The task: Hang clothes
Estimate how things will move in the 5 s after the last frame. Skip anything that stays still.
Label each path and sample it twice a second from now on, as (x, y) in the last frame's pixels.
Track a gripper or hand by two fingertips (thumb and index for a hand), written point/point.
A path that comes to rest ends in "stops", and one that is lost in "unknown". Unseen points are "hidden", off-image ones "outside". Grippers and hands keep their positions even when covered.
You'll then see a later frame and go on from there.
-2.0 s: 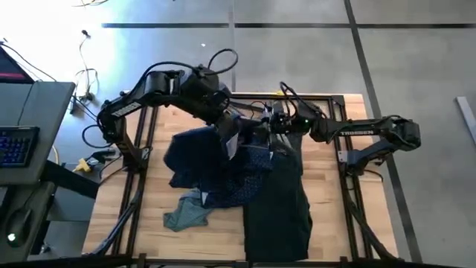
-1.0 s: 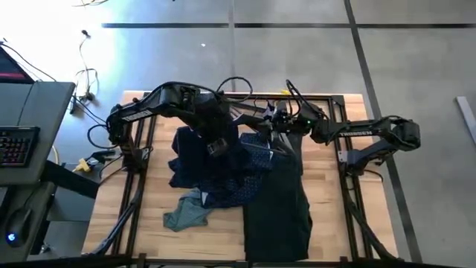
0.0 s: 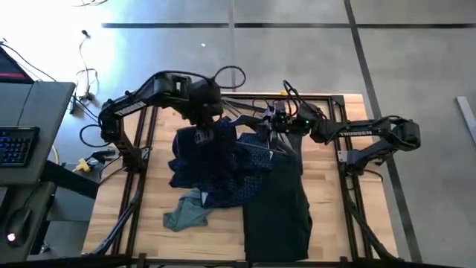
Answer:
navy dotted shirt: (220, 164) (220, 164) (220, 164) (217, 164) (218, 163) (219, 162) (219, 162) (218, 159) (221, 152) (229, 142) (231, 100)
gray hanger: (237, 131) (236, 131) (234, 129) (238, 128) (251, 134) (256, 131) (256, 127) (250, 124) (249, 115) (249, 99) (242, 56)
left gripper: (226, 125)/(213, 130) (233, 125)/(222, 132) (239, 122)/(234, 126) (234, 124)/(231, 127) (229, 128)/(226, 131) (231, 123)/(228, 126) (233, 120)/(230, 123) (229, 121)/(226, 124) (228, 115)/(225, 118) (231, 104)/(228, 107) (229, 60)/(226, 64)
right gripper: (251, 121)/(251, 125) (251, 121)/(250, 125) (248, 116)/(248, 126) (254, 107)/(257, 120) (262, 114)/(267, 125) (259, 134)/(266, 142) (253, 141)/(256, 145) (269, 111)/(270, 114) (286, 100)/(286, 104) (294, 89)/(293, 93) (281, 71)/(278, 81)

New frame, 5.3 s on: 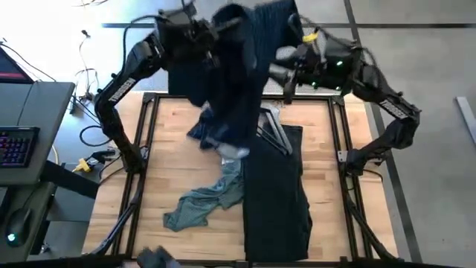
navy dotted shirt: (232, 71) (226, 56) (219, 41) (222, 35) (210, 22) (223, 22) (224, 26) (221, 28) (221, 56) (223, 65) (229, 71)
gray hanger: (237, 26) hidden hidden hidden hidden hidden hidden hidden (231, 25) (227, 39) (227, 43)
left gripper: (227, 29)/(225, 33) (216, 15)/(214, 18) (206, 1)/(204, 4) outside outside outside outside outside (214, 22)/(213, 26) (206, 30)/(205, 33) (204, 33)/(202, 37)
right gripper: (271, 60)/(267, 74) (263, 48)/(259, 62) (255, 36)/(251, 51) (259, 27)/(253, 41) (263, 19)/(251, 31) (267, 17)/(257, 31) (267, 17)/(258, 31) (267, 16)/(258, 31) (256, 33)/(255, 44) (255, 39)/(254, 49) (245, 43)/(245, 48)
hand on the left: outside outside (76, 191)/(91, 197) (82, 167)/(101, 171) (101, 146)/(117, 150) (131, 160)/(140, 165) (113, 174)/(126, 180) (98, 193)/(113, 200) (139, 230)/(150, 236) outside outside
hand on the right: outside outside outside outside outside outside outside (306, 266)/(315, 262) (314, 262)/(321, 251) (314, 254)/(315, 241) (298, 252)/(295, 235)

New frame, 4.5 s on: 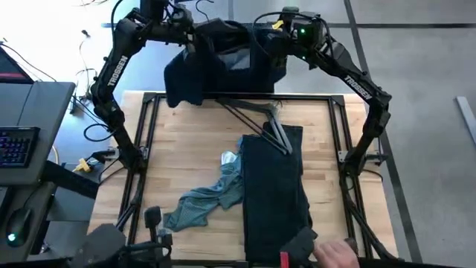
navy dotted shirt: (223, 65) (229, 71) (232, 65) (240, 53) (237, 46) (234, 43) (232, 40) (231, 37) (232, 36) (234, 37) (234, 40)
gray hanger: (227, 39) (227, 43) (229, 35) (235, 19) (237, 10) hidden hidden hidden hidden (238, 1) (236, 1)
left gripper: (206, 30)/(205, 33) (204, 33)/(202, 37) (206, 27)/(205, 31) (208, 13)/(206, 17) (208, 5)/(207, 9) outside outside outside outside outside outside
right gripper: (255, 39)/(254, 49) (245, 43)/(245, 48) (251, 37)/(250, 40) (263, 21)/(261, 25) (269, 11)/(266, 17) (269, 12)/(264, 20) (269, 12)/(262, 23) (265, 22)/(259, 34) (261, 32)/(256, 44) (262, 32)/(256, 45) (263, 37)/(259, 50)
hand on the left: outside outside outside (119, 208)/(128, 215) (116, 196)/(126, 202) (118, 181)/(128, 185) (119, 165)/(129, 168) (124, 155)/(134, 156) (131, 151)/(140, 151) (128, 153)/(139, 155) (115, 164)/(128, 168)
hand on the right: (314, 254)/(315, 241) (298, 252)/(295, 235) (308, 253)/(306, 239) (321, 246)/(317, 235) (324, 241)/(321, 231) (322, 246)/(322, 237) (320, 252)/(323, 243) outside outside outside outside

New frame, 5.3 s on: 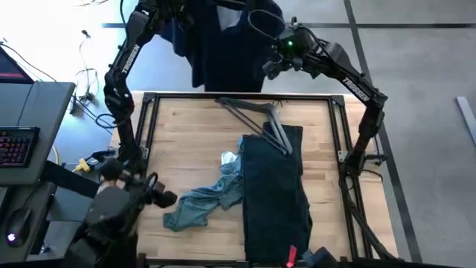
navy dotted shirt: (227, 41) (232, 41) (237, 41) (229, 41) stops
gray hanger: (260, 121) (260, 121) (260, 121) (260, 121) (242, 119) (224, 117) (212, 118) (211, 122) (212, 122) (209, 128) (211, 116)
gray hanger: (262, 119) (262, 119) (262, 119) (262, 119) (243, 117) (225, 116) (213, 117) (213, 118) stops
left gripper: outside (196, 4)/(193, 16) (201, 38)/(198, 54) (225, 79)/(219, 91) (224, 85)/(217, 96) (222, 92)/(214, 101) (218, 98)/(210, 103) (214, 100)/(210, 103) (213, 100)/(210, 103) (213, 101)/(210, 104) (212, 96)/(207, 100)
right gripper: (265, 44)/(260, 57) (266, 74)/(268, 87) (273, 108)/(278, 119) (270, 118)/(273, 120) (252, 113)/(255, 116) (235, 108)/(237, 111) (223, 108)/(226, 111) (227, 112)/(234, 119) (229, 117)/(236, 124) (224, 119)/(228, 124) (224, 105)/(226, 108)

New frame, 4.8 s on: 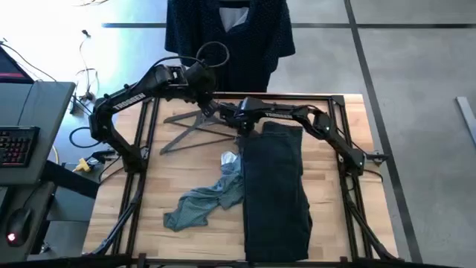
gray hanger: (206, 132) (219, 92) (231, 88) (242, 84) (250, 81) (253, 77) (255, 75) (254, 78) (260, 86) (269, 94) (271, 96)
left gripper: (213, 102)/(210, 104) (210, 86)/(203, 94) (216, 83)/(210, 91) (222, 80)/(217, 88) (225, 78)/(221, 85) (223, 78)/(221, 83) (222, 77)/(222, 81) (224, 78)/(223, 81) (229, 80)/(228, 84) (236, 83)/(235, 88) (238, 83)/(237, 89)
right gripper: (219, 120)/(222, 123) (230, 83)/(231, 86) (250, 84)/(250, 88) (270, 86)/(269, 90) (284, 86)/(282, 90) (288, 84)/(286, 88) (290, 83)/(288, 86) (290, 84)/(287, 91) (289, 82)/(288, 95) (287, 77)/(288, 91) (284, 82)/(285, 89)

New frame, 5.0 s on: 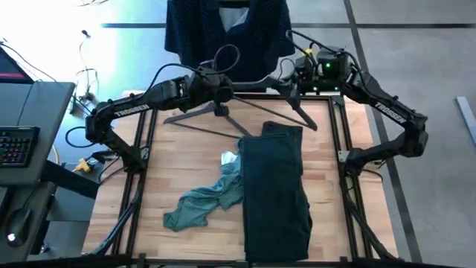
gray hanger: (271, 96) (301, 89) (302, 93) (301, 95) (299, 96) (299, 96) (302, 94) (304, 94) (307, 94) (311, 94) (316, 94)
left gripper: (238, 83)/(237, 89) (228, 88)/(219, 98) (237, 112)/(227, 120) (251, 128)/(241, 134) (255, 137)/(247, 141) (257, 138)/(250, 143) (261, 137)/(252, 143) (261, 138)/(255, 141) (268, 136)/(263, 139) (274, 134)/(271, 137) (289, 121)/(287, 124)
right gripper: (284, 82)/(285, 89) (301, 74)/(302, 77) (301, 79)/(302, 82) (300, 80)/(300, 84) (298, 81)/(298, 85) (299, 81)/(299, 84) (302, 79)/(303, 83) (305, 80)/(306, 83) (309, 79)/(309, 83) (312, 79)/(313, 83) (319, 77)/(320, 81)

